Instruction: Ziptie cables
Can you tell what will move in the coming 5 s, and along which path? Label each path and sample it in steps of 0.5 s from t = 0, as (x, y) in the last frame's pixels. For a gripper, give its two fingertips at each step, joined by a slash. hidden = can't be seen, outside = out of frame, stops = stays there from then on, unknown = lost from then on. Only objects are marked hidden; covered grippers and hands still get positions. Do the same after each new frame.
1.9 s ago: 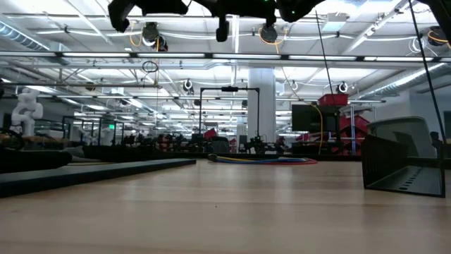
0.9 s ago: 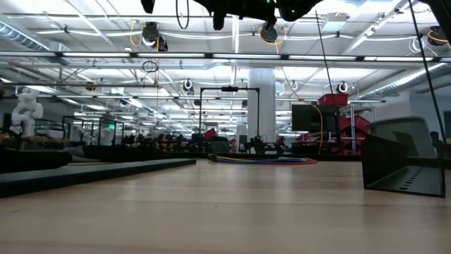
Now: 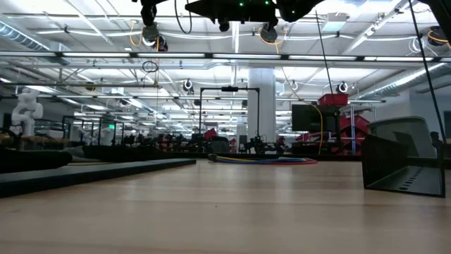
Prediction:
robot's left gripper: outside outside outside outside outside outside outside (182, 5)/(182, 5) outside outside outside
robot's right gripper: (186, 7)/(186, 7) (186, 7)/(186, 7) (186, 7)/(186, 7) (186, 7)/(186, 7) (186, 7)/(186, 7) (186, 19)/(186, 19) (187, 21)/(187, 21) (188, 1)/(188, 1) (181, 6)/(181, 6) (179, 3)/(179, 3) (176, 1)/(176, 1)

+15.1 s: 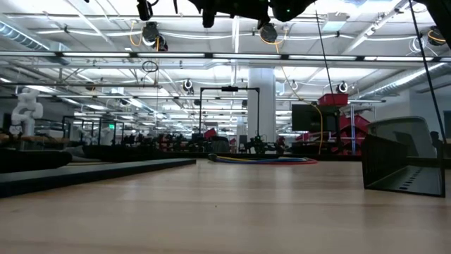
black zip tie: (175, 1) (175, 1) (175, 1) (175, 1) (173, 1) (170, 1) (168, 1) (169, 1) (166, 1) (164, 3) (169, 6)
robot's right gripper: outside outside outside (169, 4)/(169, 4) (169, 8)/(169, 8) (170, 11)/(170, 11) (170, 13)/(170, 13) (170, 9)/(170, 10) (170, 9)/(171, 11) (173, 13)/(173, 14) (174, 32)/(176, 37)

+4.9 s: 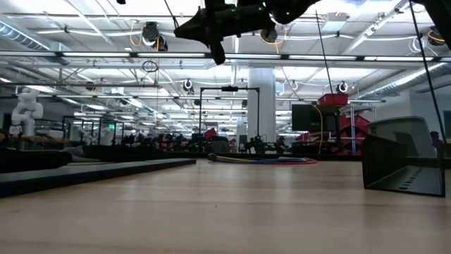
black zip tie: (168, 7) (172, 3) (173, 1) hidden hidden hidden (140, 45) (164, 80) (181, 95) (189, 84) (197, 72)
robot's left gripper: outside outside outside outside outside outside (157, 15)/(157, 15) (176, 61)/(176, 61) (191, 71)/(191, 71) (198, 52)/(198, 52) (198, 45)/(198, 45)
robot's right gripper: (175, 32)/(176, 35) (172, 21)/(175, 32) (171, 7)/(173, 24) (173, 17)/(177, 32) (180, 10)/(182, 25) outside/(176, 5) (183, 4)/(184, 20) (215, 87)/(222, 95) (229, 118)/(235, 122) (220, 128)/(226, 131) (229, 148)/(238, 150)

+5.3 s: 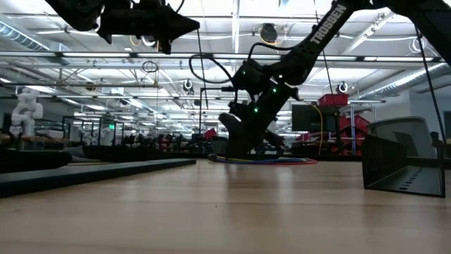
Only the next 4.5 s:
black zip tie: (202, 65) (195, 60) (188, 56) (182, 34) (185, 12) (183, 25) (164, 52) (154, 58) (172, 57) (173, 57)
bundle of multicolored cables: (262, 160) (263, 158) (263, 155) (251, 153) (235, 153) (231, 146) (230, 134) stops
robot's left gripper: (200, 26)/(200, 26) (196, 13)/(196, 13) outside (166, 28)/(166, 28) outside outside (157, 7)/(157, 7) (168, 18)/(168, 18) (182, 23)/(182, 23) (176, 15)/(176, 15)
robot's right gripper: (223, 155)/(233, 157) (221, 162)/(231, 164) (221, 158)/(222, 158) (216, 131)/(217, 131) (191, 130)/(191, 130) (183, 130)/(183, 130) (204, 106)/(204, 106) (197, 101)/(197, 101) (195, 99)/(195, 99) (201, 106)/(201, 106)

